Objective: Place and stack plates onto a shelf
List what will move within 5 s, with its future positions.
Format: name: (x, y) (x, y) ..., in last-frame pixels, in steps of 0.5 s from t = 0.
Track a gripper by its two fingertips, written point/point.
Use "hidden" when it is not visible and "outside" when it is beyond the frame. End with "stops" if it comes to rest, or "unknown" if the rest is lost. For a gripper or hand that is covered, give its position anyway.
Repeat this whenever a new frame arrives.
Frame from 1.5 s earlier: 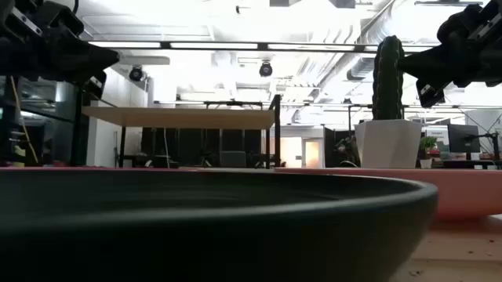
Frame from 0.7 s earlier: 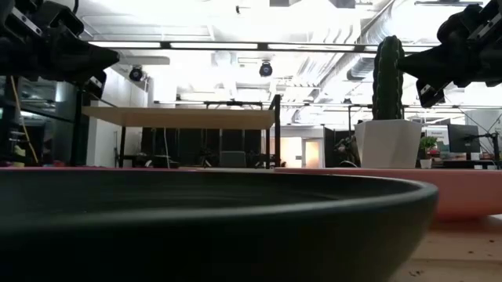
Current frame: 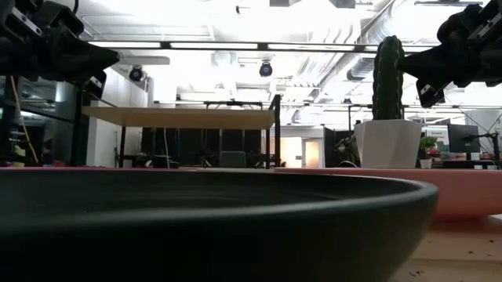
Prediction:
robot's right gripper: (395, 68)/(395, 68) (395, 68)/(395, 68) (395, 68)/(395, 68) (395, 68)/(395, 68) (398, 17)/(398, 17) outside/(345, 4) (353, 52)/(351, 66) (357, 137)/(346, 143) (352, 168)/(340, 169) (354, 182)/(342, 181) (349, 183)/(344, 182)

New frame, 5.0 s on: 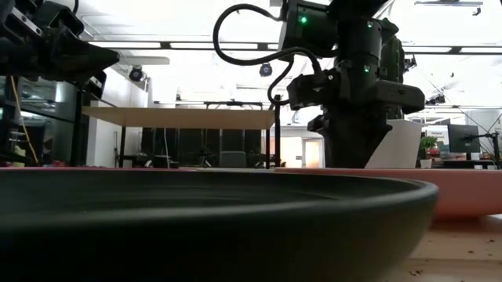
salmon plate: (408, 193) (404, 179) (400, 165) (315, 3) (224, 2) (222, 84) (226, 91) (230, 98) (231, 103) stops
robot's right gripper: (349, 183)/(344, 182) (349, 182)/(349, 182) (341, 124)/(341, 124) (278, 29)/(278, 29) (245, 18)/(245, 18) (258, 81)/(258, 81) (264, 96)/(264, 96) (265, 104)/(265, 104) (265, 103)/(267, 104) (263, 93)/(270, 97) (274, 61)/(278, 65)

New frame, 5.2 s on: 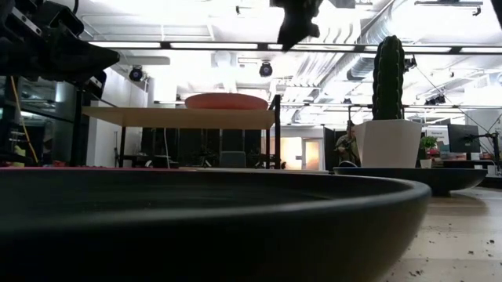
robot's left gripper: (118, 58)/(118, 58) (118, 58)/(118, 58) (118, 58)/(118, 58) (119, 58)/(119, 58) (120, 57)/(120, 57) (120, 57)/(120, 57) (125, 65)/(122, 60) (130, 78)/(121, 59) outside outside (175, 4)/outside
robot's right gripper: (283, 43)/(287, 48) (312, 22)/(315, 30) (329, 5)/(328, 18) outside outside outside outside outside outside outside outside

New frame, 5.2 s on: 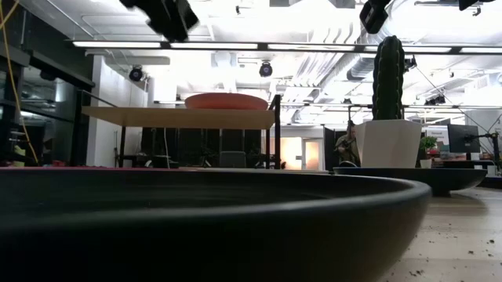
dark green plate: (196, 229) (196, 229) (196, 229) (196, 229) (198, 227) (181, 227) (177, 104) (209, 16) (201, 13) (162, 49) (147, 80)
robot's left gripper: (184, 41)/(167, 23) (209, 125)/(193, 106) (218, 178)/(200, 166) (221, 198)/(206, 193) (217, 198)/(206, 194) (214, 193)/(214, 193) (228, 161)/(228, 161) (227, 32)/(227, 32) (183, 29)/(183, 28) (120, 50)/(120, 49) (109, 91)/(110, 91)

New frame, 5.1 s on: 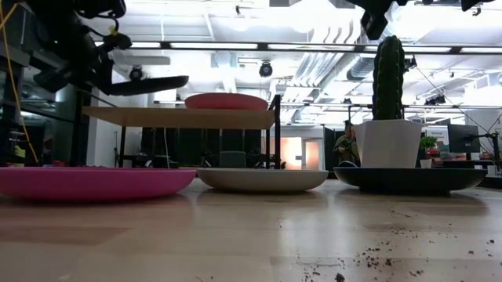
dark green plate: (145, 85) (148, 100) (147, 102) stops
robot's left gripper: (110, 93)/(110, 92) (112, 106)/(113, 106) (110, 107)/(110, 106) (105, 106)/(110, 104) (102, 101)/(112, 95) (100, 95)/(110, 89) (101, 98)/(112, 93) (102, 90)/(113, 84) (149, 36)/(154, 25) outside outside

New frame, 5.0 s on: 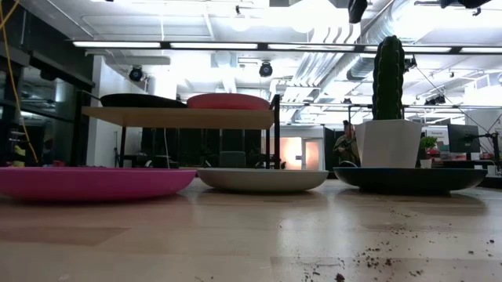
off-white plate: (263, 179) (263, 179) (263, 179) (263, 179) (263, 179) (263, 179) (263, 179) (264, 168) (277, 87) (291, 6) (247, 10)
dark teal plate: (410, 179) (410, 179) (410, 179) (410, 177) (410, 174) (413, 171) (424, 180) stops
robot's right gripper: outside outside (400, 8)/(399, 31) (344, 81)/(356, 98) (314, 143)/(329, 157) (313, 170)/(328, 183) (315, 174)/(326, 183) (323, 179)/(323, 179) (326, 108)/(326, 108) (310, 20)/(310, 20) (283, 23)/(283, 23)

